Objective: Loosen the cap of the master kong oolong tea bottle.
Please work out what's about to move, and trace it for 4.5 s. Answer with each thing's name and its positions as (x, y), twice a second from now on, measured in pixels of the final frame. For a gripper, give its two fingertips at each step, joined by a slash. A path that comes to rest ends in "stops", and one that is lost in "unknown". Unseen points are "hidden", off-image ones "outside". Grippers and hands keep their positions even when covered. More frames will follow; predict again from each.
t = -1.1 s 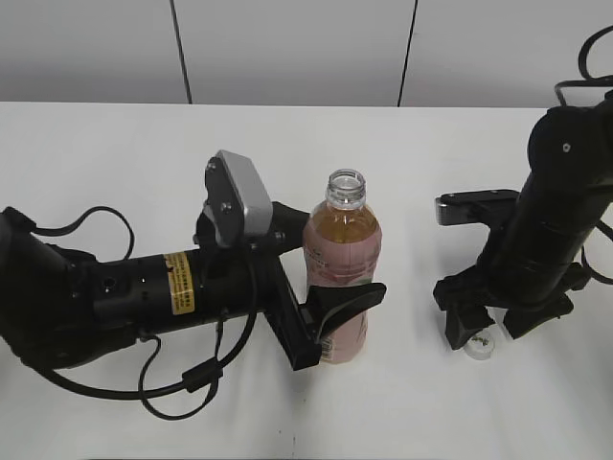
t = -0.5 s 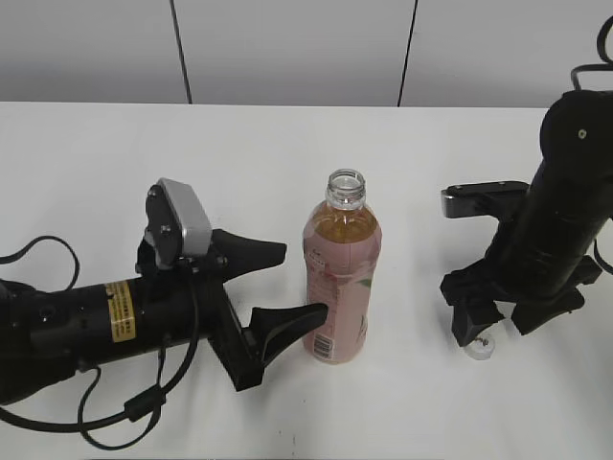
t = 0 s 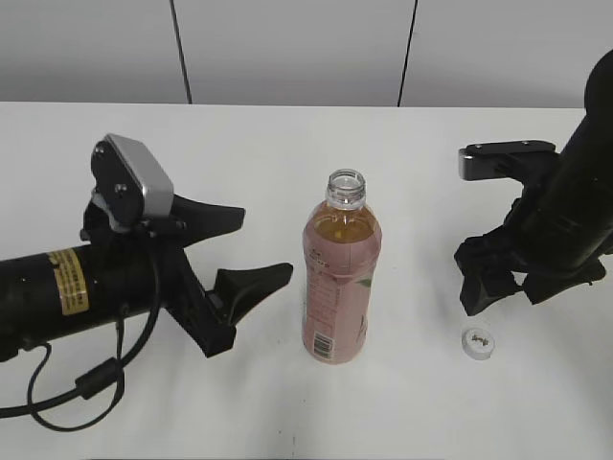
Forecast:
robot's left gripper: (254, 230)/(284, 269) (103, 192)/(145, 201) outside/(12, 204) outside outside stops
robot's right gripper: (474, 309)/(527, 298) (485, 316)/(540, 305) (536, 294)/(596, 279) outside outside outside stops

